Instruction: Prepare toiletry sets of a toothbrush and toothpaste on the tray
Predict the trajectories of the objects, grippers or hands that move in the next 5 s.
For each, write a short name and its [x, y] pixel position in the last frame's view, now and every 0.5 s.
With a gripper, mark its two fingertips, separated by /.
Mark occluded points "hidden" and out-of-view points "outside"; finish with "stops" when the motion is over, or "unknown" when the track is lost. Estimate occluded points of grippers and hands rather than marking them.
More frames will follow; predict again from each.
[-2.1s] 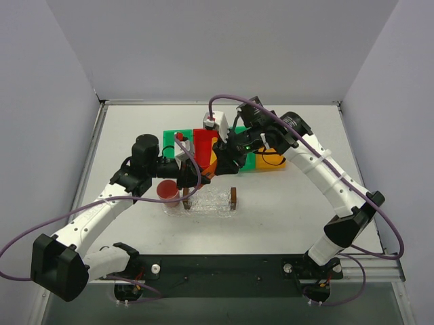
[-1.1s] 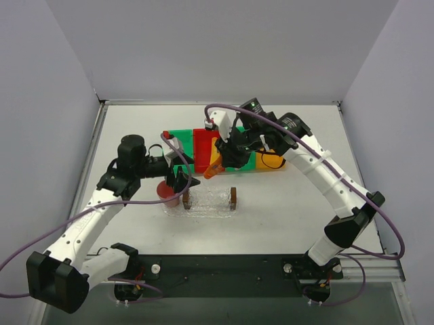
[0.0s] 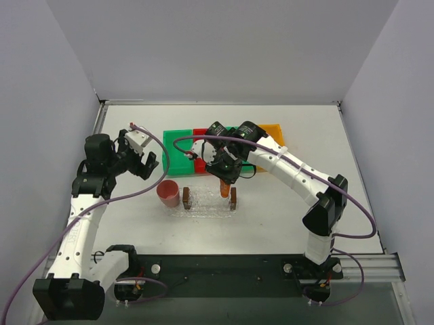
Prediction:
robot's right gripper: [227, 183]/[228, 182] [226, 184]/[227, 183] [225, 184]/[226, 183] [224, 185]/[225, 184] [224, 185]/[224, 184] [225, 188]/[225, 187] [224, 189]/[224, 189] [224, 193]/[224, 192] [223, 192]/[223, 191] [223, 194]/[225, 189] [219, 188]/[224, 175]

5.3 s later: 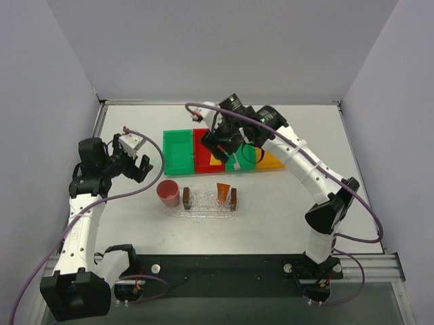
robot's left gripper: [136, 152]/[153, 166] [126, 149]/[146, 160] [121, 150]/[142, 159] [121, 149]/[141, 160] [121, 149]/[141, 160] [121, 151]/[142, 162] [121, 153]/[141, 163] [120, 153]/[141, 163] [122, 153]/[142, 163] [123, 153]/[142, 164] [129, 153]/[147, 164]
robot's right gripper: [216, 157]/[224, 144] [207, 143]/[216, 135] [203, 149]/[212, 143] [207, 150]/[216, 144] [207, 155]/[215, 149] [208, 157]/[216, 151] [210, 157]/[217, 151] [211, 155]/[214, 153] [212, 155]/[213, 154] [212, 152]/[213, 151] [209, 143]/[210, 142]

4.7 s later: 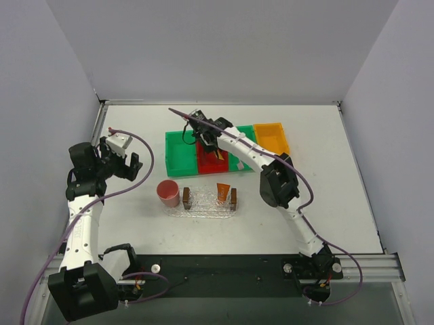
yellow toothpaste tube: [214, 149] [207, 142] [199, 145] [198, 156] [199, 160] [199, 165] [200, 168] [200, 159] stops
robot's left gripper: [123, 153]/[143, 164] [135, 147]/[151, 161] [150, 130]/[162, 153] [178, 134]/[182, 162] [183, 143]/[183, 168] [186, 152]/[186, 165] [187, 161]/[187, 171] [188, 159]/[192, 169] [194, 159]/[198, 167] [195, 159]/[199, 168] [191, 154]/[199, 169]
robot's right gripper: [211, 149]/[212, 148] [205, 134]/[206, 133] [201, 149]/[201, 148] [195, 161]/[196, 160] [195, 163]/[195, 162] [195, 165]/[195, 164] [196, 163]/[201, 158] [212, 153]/[219, 144] [211, 154]/[218, 145] [209, 155]/[212, 151] [210, 154]/[210, 153]

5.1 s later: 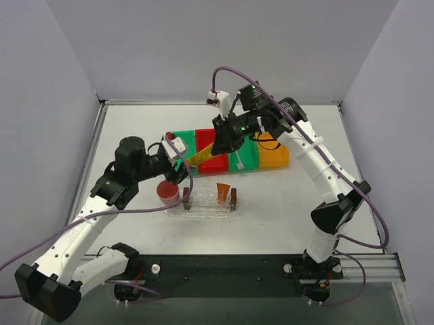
yellow toothpaste tube: [202, 156] [208, 158] [208, 168] [209, 179] [211, 187] [211, 188] [211, 189] [211, 190] [210, 192] stops
robot's left gripper: [186, 151]/[196, 169] [158, 144]/[173, 160] [121, 146]/[140, 157] [108, 148]/[128, 156] [107, 146]/[127, 154] [108, 147]/[128, 155] [108, 147]/[128, 156] stops
robot's right gripper: [212, 153]/[213, 152] [216, 159]/[216, 159] [211, 168]/[211, 168] [212, 179]/[212, 179] [212, 185]/[212, 185] [212, 185]/[212, 185] [212, 186]/[212, 185] [212, 187]/[212, 187] [211, 188]/[211, 188] stops

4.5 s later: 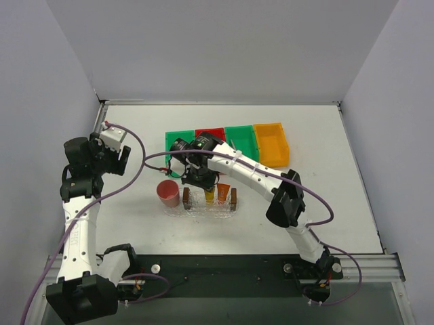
robot's left gripper: [107, 150]/[127, 158] [107, 150]/[127, 158] [108, 150]/[127, 158] [108, 150]/[127, 159] [108, 150]/[127, 159] [110, 150]/[129, 159] [114, 150]/[132, 159] [114, 150]/[132, 159] [114, 150]/[132, 159] [115, 151]/[133, 161] [115, 153]/[134, 162]
robot's right gripper: [210, 191]/[210, 191] [210, 191]/[210, 191] [210, 192]/[210, 191] [209, 192]/[211, 189] [207, 191]/[211, 181] [226, 144]/[233, 138] [233, 147]/[240, 143] [234, 153]/[239, 150] [234, 154]/[239, 152] [236, 160]/[239, 158] [237, 161]/[240, 159]

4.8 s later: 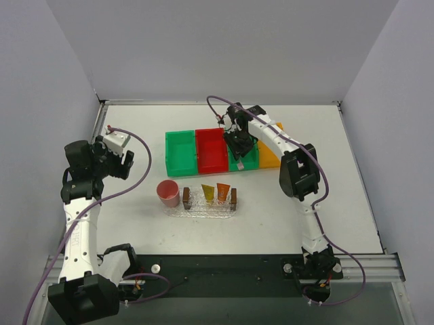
pink toothbrush: [237, 155] [237, 155] [238, 152] [241, 146] [237, 139] [222, 156] [216, 164] [214, 167] [213, 169] [213, 154] [213, 134]
robot's left gripper: [115, 153]/[133, 162] [115, 153]/[134, 162] [115, 153]/[133, 162] [117, 153]/[135, 162] [136, 140]/[152, 153] [184, 137]/[193, 158] [199, 148]/[203, 169] [203, 153]/[204, 164] [203, 163]/[203, 166] [199, 162]/[201, 166] [211, 148]/[213, 151]
robot's right gripper: [236, 159]/[240, 158] [237, 162]/[240, 160] [239, 161]/[240, 160] [244, 152]/[244, 152] [245, 143]/[245, 143] [221, 166]/[221, 165] [218, 168]/[218, 168] [216, 171]/[216, 171] [215, 171]/[218, 167] [234, 137]/[239, 134] [237, 138]/[241, 134]

